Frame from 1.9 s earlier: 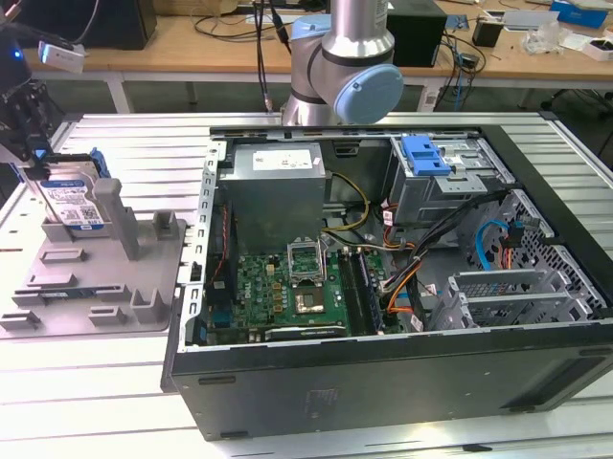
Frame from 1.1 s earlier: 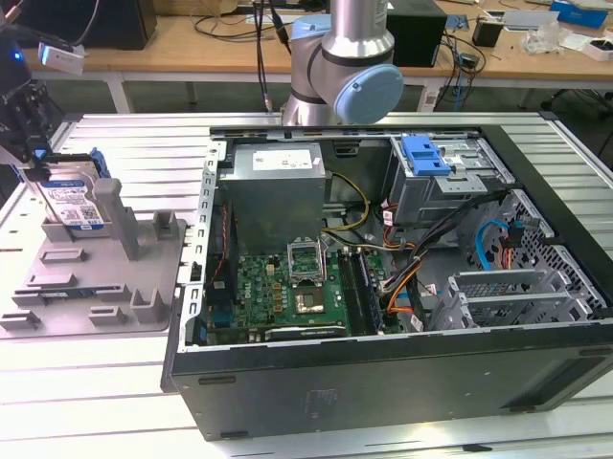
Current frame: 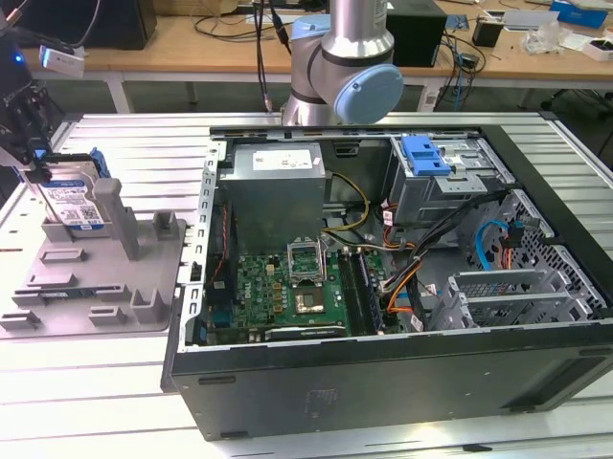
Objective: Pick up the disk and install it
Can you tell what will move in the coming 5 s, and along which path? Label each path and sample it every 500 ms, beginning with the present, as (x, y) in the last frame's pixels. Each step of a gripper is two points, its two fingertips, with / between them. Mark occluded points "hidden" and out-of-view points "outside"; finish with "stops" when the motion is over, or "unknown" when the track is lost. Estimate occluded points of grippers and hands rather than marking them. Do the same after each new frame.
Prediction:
hard disk in blue caddy: (69, 194) (69, 194) (69, 194) (69, 194) (69, 194) (68, 192) (66, 190) (65, 185) (62, 180) (59, 175) (57, 170)
gripper: (56, 173)/(48, 186) (57, 174)/(48, 187) (57, 174)/(48, 187) (56, 175)/(49, 186) (56, 175)/(49, 186) (56, 174)/(48, 186) (53, 170)/(46, 182) (51, 166)/(43, 177) (48, 161)/(40, 172) (45, 154)/(37, 165) (41, 146)/(33, 157)

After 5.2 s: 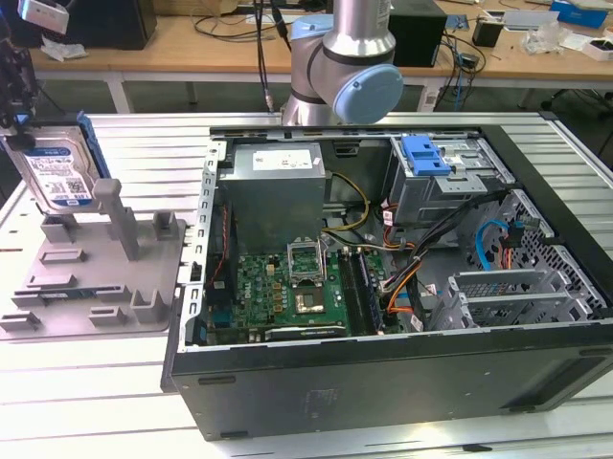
hard disk in blue caddy: (56, 167) (52, 160) (48, 151) (43, 140) (38, 127) (33, 114) (28, 100) (23, 87) (17, 73) stops
gripper: (40, 144)/(31, 155) (35, 136)/(26, 147) (29, 124)/(19, 135) (23, 114)/(13, 125) (16, 101)/(5, 111) (6, 83)/outside outside outside outside stops

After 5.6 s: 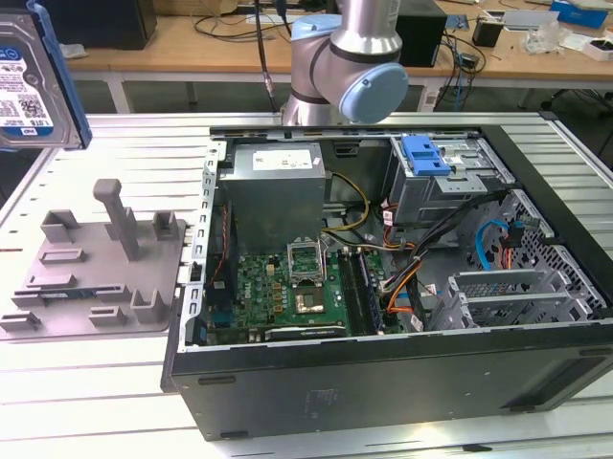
hard disk in blue caddy: (18, 79) (19, 83) (29, 89) (40, 94) (52, 100) (63, 106) (76, 112) (89, 117) (101, 121) (119, 125) (145, 129)
gripper: outside outside outside (4, 60)/outside (16, 65)/(2, 77) (30, 72)/(17, 84) (43, 77)/(30, 90) (57, 85)/(44, 99) (73, 89)/(61, 103) (97, 93)/(87, 107) (128, 96)/(120, 111)

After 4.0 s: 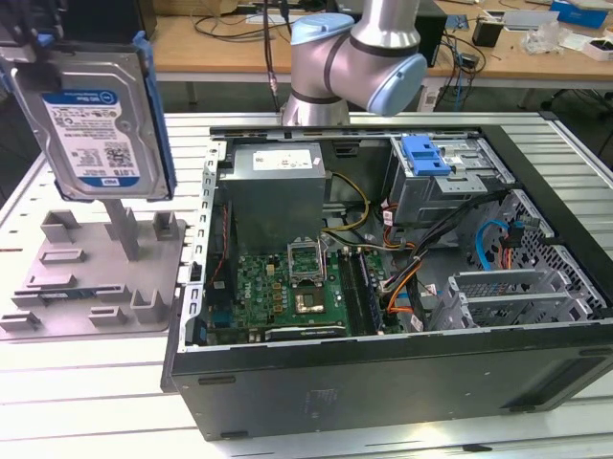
hard disk in blue caddy: (101, 121) (119, 125) (145, 129) (182, 135) (218, 140) (255, 146) (291, 152) (326, 159) (355, 165) (361, 165) (362, 165)
gripper: (73, 89)/(61, 103) (97, 93)/(87, 107) (128, 96)/(120, 111) (158, 99)/(152, 115) (200, 105)/(196, 121) (230, 111)/(228, 127) (269, 119)/(269, 136) (301, 125)/(303, 143) (332, 130)/(337, 149) stops

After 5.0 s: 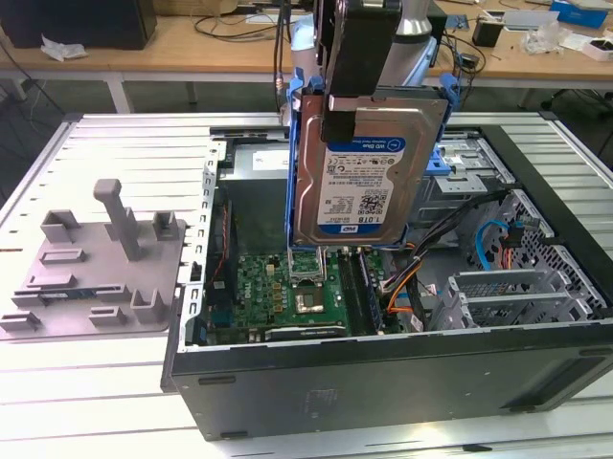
hard disk in blue caddy: (362, 165) (362, 165) (363, 165) (370, 168) (385, 171) (402, 173) (420, 176) (440, 179) (470, 184) (487, 184) (502, 185)
gripper: (336, 130)/(341, 149) (336, 130)/(341, 149) (336, 130)/(341, 149) (344, 133)/(349, 152) (360, 136)/(367, 156) (376, 138)/(383, 158) (391, 142)/(400, 162) (413, 145)/(423, 166) (440, 149)/(452, 169) (460, 151)/(473, 172) (475, 150)/(489, 172)

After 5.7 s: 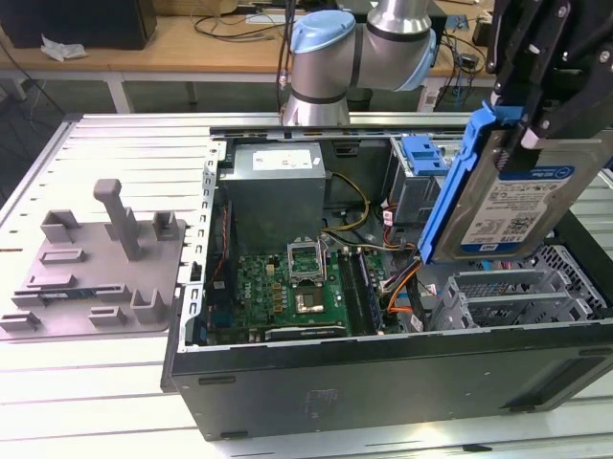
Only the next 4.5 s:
hard disk in blue caddy: (517, 186) (528, 189) (540, 190) (552, 191) (558, 192) (564, 193) (569, 194) stops
gripper: (492, 153)/(507, 175) (505, 156)/(520, 178) (516, 157)/(531, 179) (529, 158)/(544, 180) (541, 159)/(557, 181) (549, 160)/(565, 182) stops

